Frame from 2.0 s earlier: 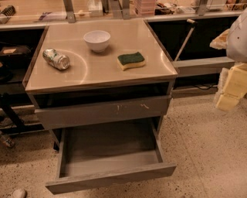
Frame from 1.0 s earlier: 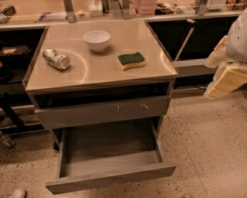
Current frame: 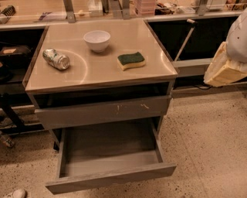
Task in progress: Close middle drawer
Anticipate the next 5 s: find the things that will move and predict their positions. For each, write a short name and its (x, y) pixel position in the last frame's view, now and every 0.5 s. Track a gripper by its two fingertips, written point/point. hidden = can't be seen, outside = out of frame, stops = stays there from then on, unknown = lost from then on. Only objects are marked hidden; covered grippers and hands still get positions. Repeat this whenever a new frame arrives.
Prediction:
robot gripper: (205, 82)/(205, 78) (203, 91)/(203, 88) (198, 121)/(197, 117) (193, 147)/(192, 143) (184, 158)/(184, 154) (171, 173)/(170, 170) (156, 188)/(155, 185) (153, 192)/(152, 189) (147, 196)/(147, 196) (142, 196)/(142, 196) (140, 195)/(140, 192)

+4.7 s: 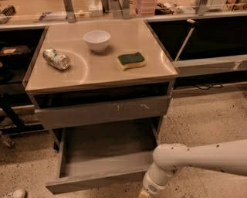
gray wooden drawer: (110, 156) (110, 156) (110, 156) (110, 156) (110, 156) (110, 156) (109, 151) (108, 147) stops
robot gripper: (140, 196)/(140, 195) (140, 193)/(140, 190) (139, 188)/(139, 185) (138, 185)/(138, 183) (137, 183)/(137, 180) (137, 183)/(137, 180) (135, 190)/(138, 171) (133, 196)/(139, 163) (134, 196)/(139, 165) (136, 187)/(137, 176) (136, 182)/(136, 179)

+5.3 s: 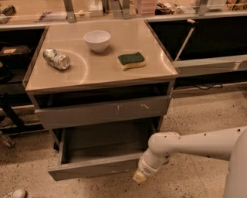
gray wooden drawer: (108, 147) (108, 146) (108, 145) (108, 144) (108, 143) (107, 138) stops
robot gripper: (135, 180)/(135, 178) (133, 172)/(133, 169) (132, 168)/(132, 165) (132, 167)/(132, 164) (130, 174)/(133, 161) (129, 179)/(135, 152) (129, 178)/(134, 152) (129, 170)/(132, 155) (130, 161)/(130, 158) (127, 154)/(127, 152) (127, 153)/(127, 151)

